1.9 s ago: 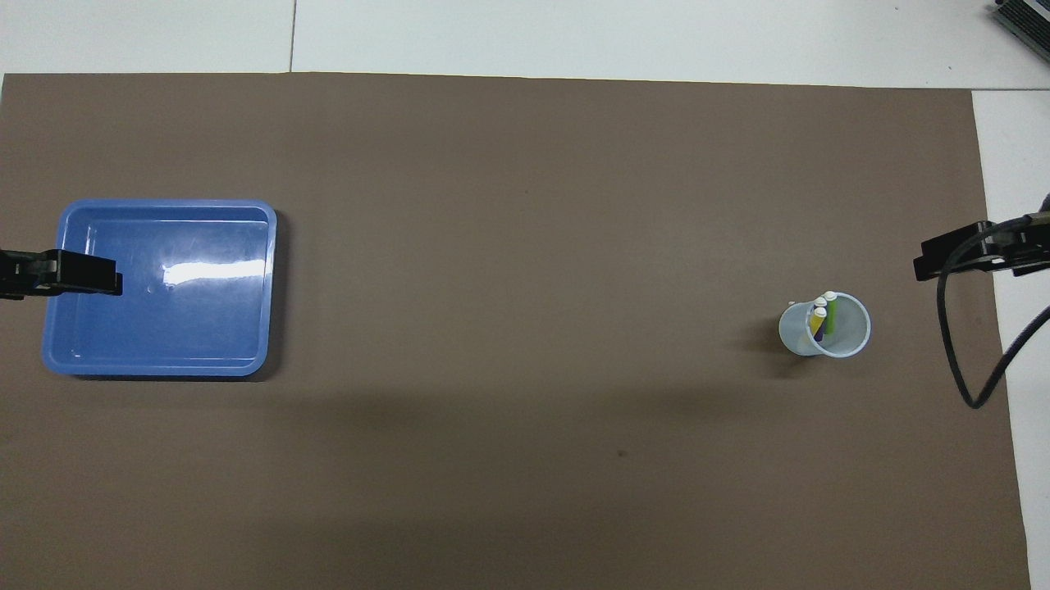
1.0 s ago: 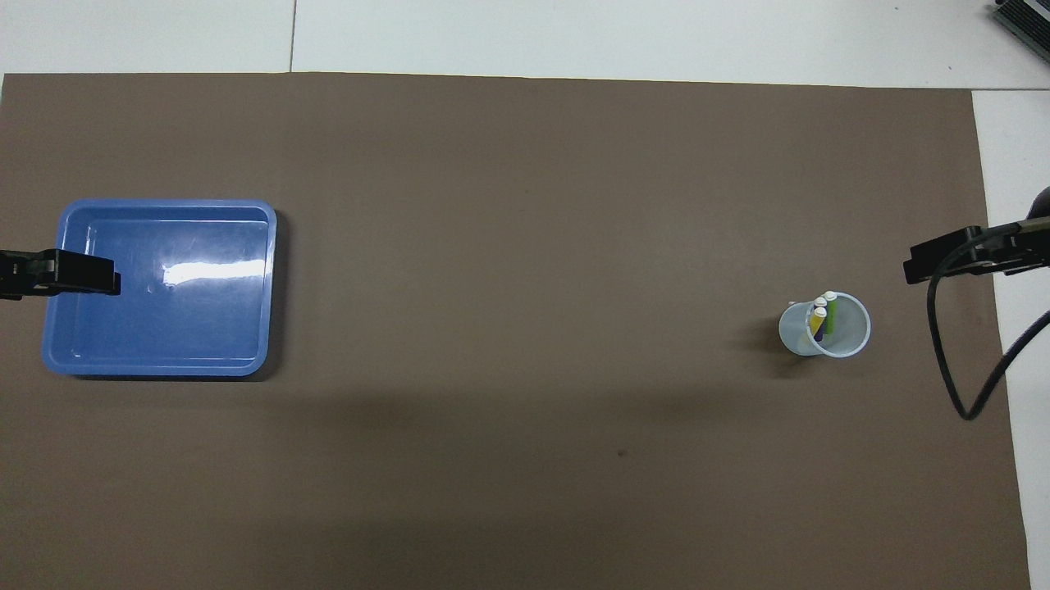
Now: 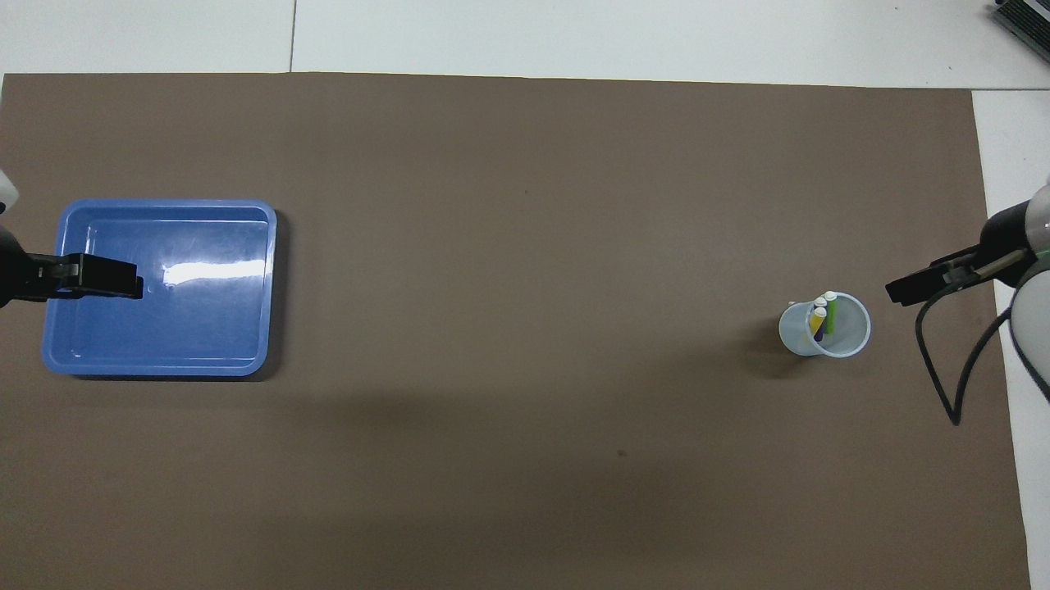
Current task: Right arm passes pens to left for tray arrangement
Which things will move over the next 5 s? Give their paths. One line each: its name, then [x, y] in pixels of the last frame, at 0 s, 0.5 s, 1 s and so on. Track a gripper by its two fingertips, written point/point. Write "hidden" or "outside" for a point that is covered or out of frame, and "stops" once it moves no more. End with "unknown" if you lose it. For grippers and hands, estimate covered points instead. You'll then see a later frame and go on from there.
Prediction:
yellow pen: [817, 325] [817, 325] [817, 325] [817, 325] [817, 325] [817, 325] [817, 325] [817, 325] [817, 325] [822, 321] [840, 320]
robot's left gripper: [131, 286]/[40, 290] [143, 303]/[71, 324] [216, 288]/[175, 341] [238, 295]/[202, 352] [292, 281]/[278, 353] [326, 277]/[323, 352] [319, 275]/[320, 351] [310, 274]/[312, 351] [311, 275]/[312, 352] [291, 282]/[279, 350] [288, 286]/[274, 352]
robot's right gripper: [969, 262]/[898, 290] [924, 286]/[865, 308] [858, 296]/[813, 305] [834, 308]/[796, 311] [831, 314]/[793, 316] [823, 315]/[798, 316] [833, 307]/[791, 308] [830, 309]/[806, 310] [827, 303]/[813, 304] [830, 303]/[818, 304] [870, 292]/[857, 295]

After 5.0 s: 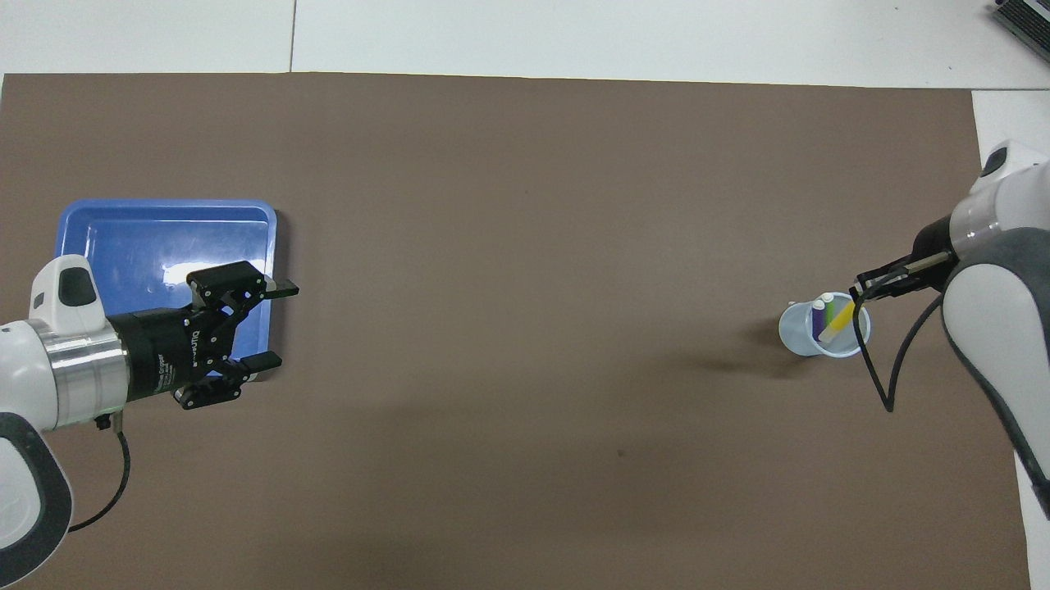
yellow pen: [840, 320] [824, 315] [686, 310] [517, 301] [446, 306] [437, 305] [436, 308] [436, 312] [451, 323] [434, 351] [368, 383]
robot's left gripper: [288, 286]/[274, 352] [305, 294]/[289, 362] [345, 299]/[335, 373] [393, 291]/[408, 366] [416, 283]/[442, 356] [428, 282]/[452, 348] [435, 290]/[447, 320] [436, 295]/[442, 311] [449, 306]/[454, 321] [445, 332]/[445, 347] [363, 361]/[356, 374]
robot's right gripper: [870, 292]/[857, 295] [852, 285]/[838, 291] [724, 287]/[710, 288] [552, 286]/[538, 280] [481, 301]/[468, 292] [477, 297]/[465, 288] [477, 299]/[465, 289] [477, 303]/[465, 293] [495, 311]/[455, 279] [601, 323]/[530, 302] [767, 281]/[700, 307]

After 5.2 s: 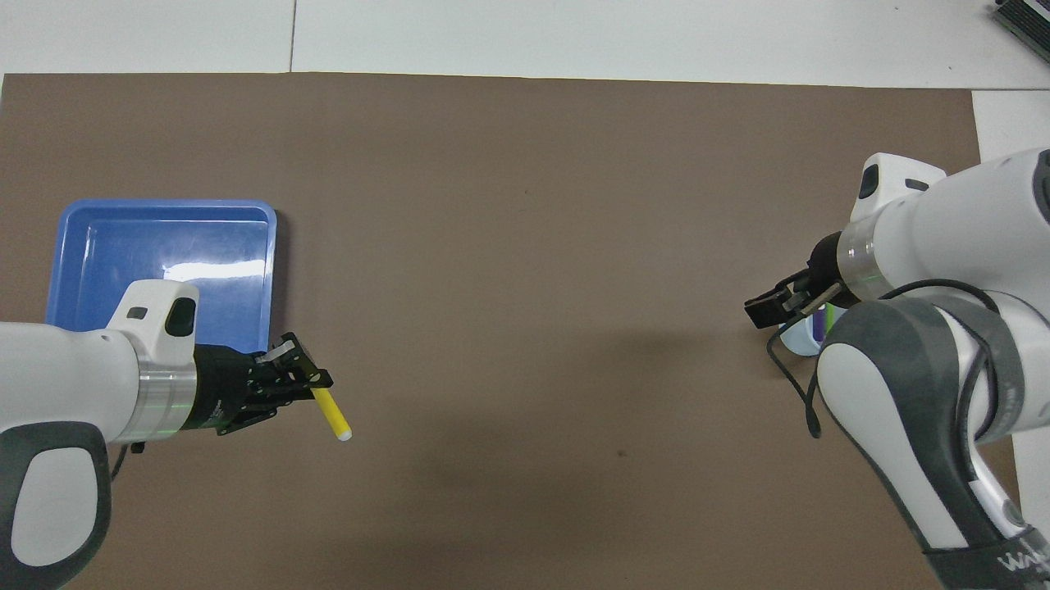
yellow pen: [323, 398] [242, 400] [195, 394] [198, 368] [210, 344] [218, 323] [221, 313] stops
green pen: [830, 316] hidden hidden hidden hidden hidden hidden hidden [829, 338] stops
robot's left gripper: [325, 376]/[315, 386] [248, 387]/[236, 393] [193, 388]/[180, 390] [206, 359]/[194, 361] [215, 334]/[203, 335] [228, 314]/[216, 314] [227, 305]/[216, 306] [234, 303]/[214, 304] [243, 297]/[202, 299] [235, 282]/[181, 288] [238, 270]/[181, 277]
robot's right gripper: [810, 269]/[752, 307] [809, 268]/[771, 308] [816, 283]/[780, 318] [820, 293]/[787, 322] [820, 304]/[792, 327] [844, 306]/[815, 328] [862, 319]/[828, 344] [874, 320]/[838, 347] [889, 304]/[846, 337] [873, 315]/[839, 341] [881, 316]/[852, 340]

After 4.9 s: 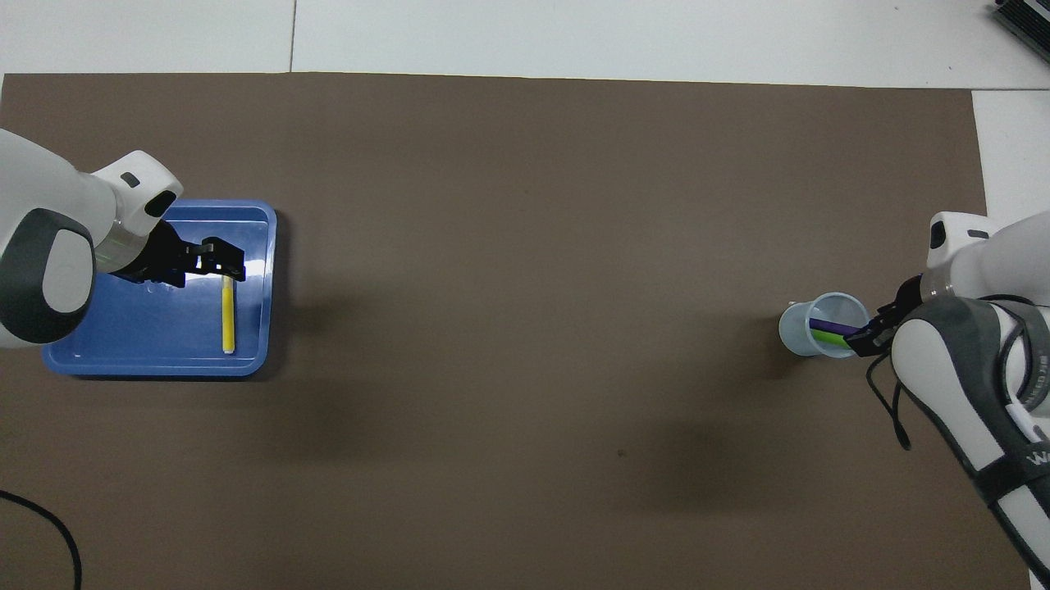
green pen: [830, 338] [832, 334] [835, 330] [841, 322] [843, 324] [857, 313] [792, 300] [632, 284] [502, 275] [436, 274] [431, 277]
robot's left gripper: [238, 271]/[182, 278] [234, 265]/[170, 277] [255, 264]/[191, 280] [260, 265]/[196, 281] [264, 264]/[200, 282] [274, 259]/[216, 292] [292, 251]/[240, 296] [291, 257]/[238, 303] [314, 251]/[277, 318] [375, 224]/[366, 302] [398, 232]/[390, 309]
robot's right gripper: [884, 315]/[851, 341] [879, 319]/[854, 339] [877, 325]/[863, 336] [876, 329]/[867, 336] [872, 329]/[863, 336] [912, 312]/[902, 321] [854, 300]/[845, 310] [672, 297]/[660, 300] [528, 299]/[515, 296] [451, 305]/[439, 300] [453, 304]/[441, 298]

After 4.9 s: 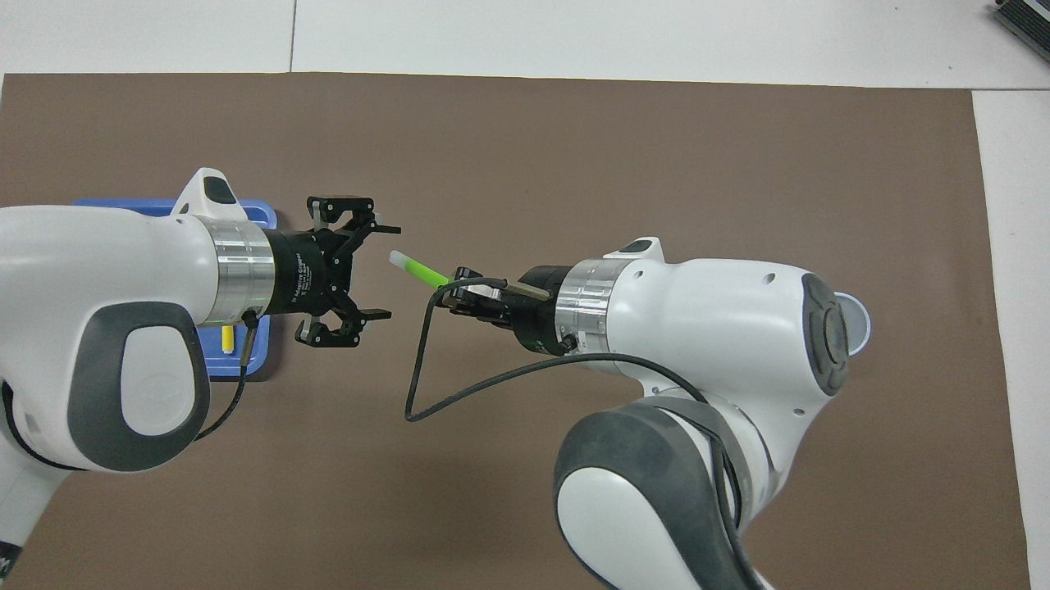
green pen: [431, 277] [431, 277] [433, 280] [435, 289] [417, 312] [346, 344] [241, 357] [151, 354] [140, 332] [153, 316] [163, 308]
robot's left gripper: [393, 230]/[384, 307] [420, 235]/[417, 307] [425, 264]/[424, 279] [428, 276]/[427, 290] [423, 297]/[419, 311] [353, 325]/[344, 336] [253, 337]/[241, 343] [162, 341]/[149, 342] [153, 320]/[140, 320] [165, 305]/[153, 305] [175, 297]/[164, 297]
robot's right gripper: [453, 304]/[441, 298] [454, 304]/[441, 298] [453, 303]/[442, 298] [450, 310]/[440, 306] [516, 314]/[459, 291] [664, 309]/[597, 325] [810, 294]/[767, 334] [847, 324]/[811, 351] [844, 345]/[811, 351] stops

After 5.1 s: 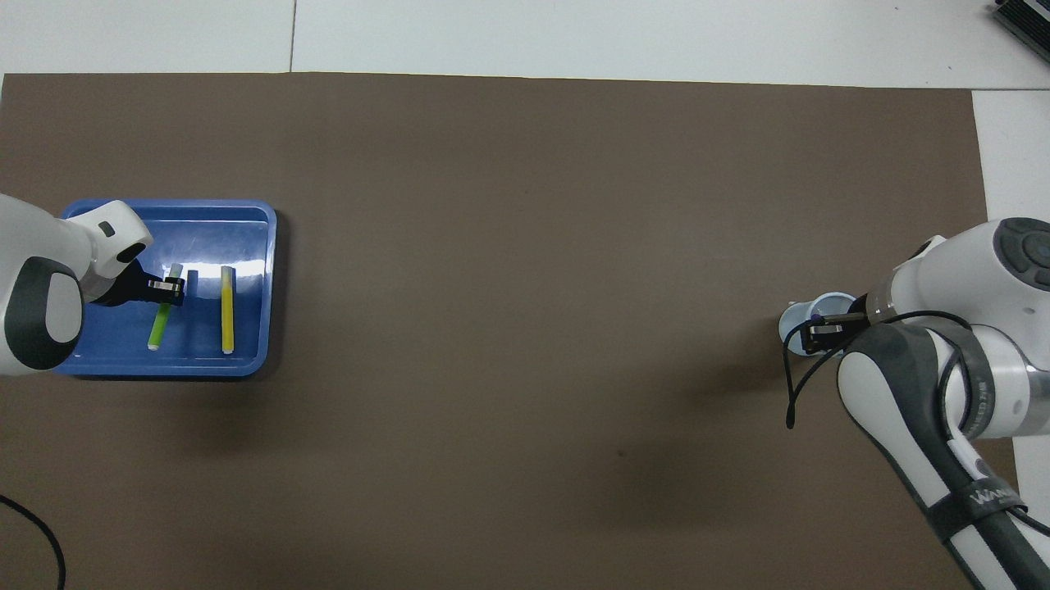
purple pen: [822, 331] [822, 331] [822, 331] [824, 329] [837, 318] [866, 298] [705, 286] [550, 274] [461, 255] [403, 268] [400, 285]
robot's left gripper: [176, 296]/[165, 296] [190, 294]/[169, 292] [198, 294]/[147, 291] [205, 285]/[146, 285] [205, 282]/[145, 290] [216, 284]/[155, 304] [220, 256]/[170, 305] [254, 234]/[226, 310] [307, 203]/[307, 287] [331, 197]/[338, 282] [369, 192]/[376, 281]
robot's right gripper: [844, 347]/[810, 347] [851, 346]/[822, 347] [849, 348]/[822, 349] [847, 348]/[835, 350] [868, 326]/[857, 330] [910, 304]/[898, 311] [747, 297]/[735, 300] [579, 297]/[568, 293] [474, 277]/[465, 267] [435, 291]/[427, 280] [426, 316]/[417, 306]

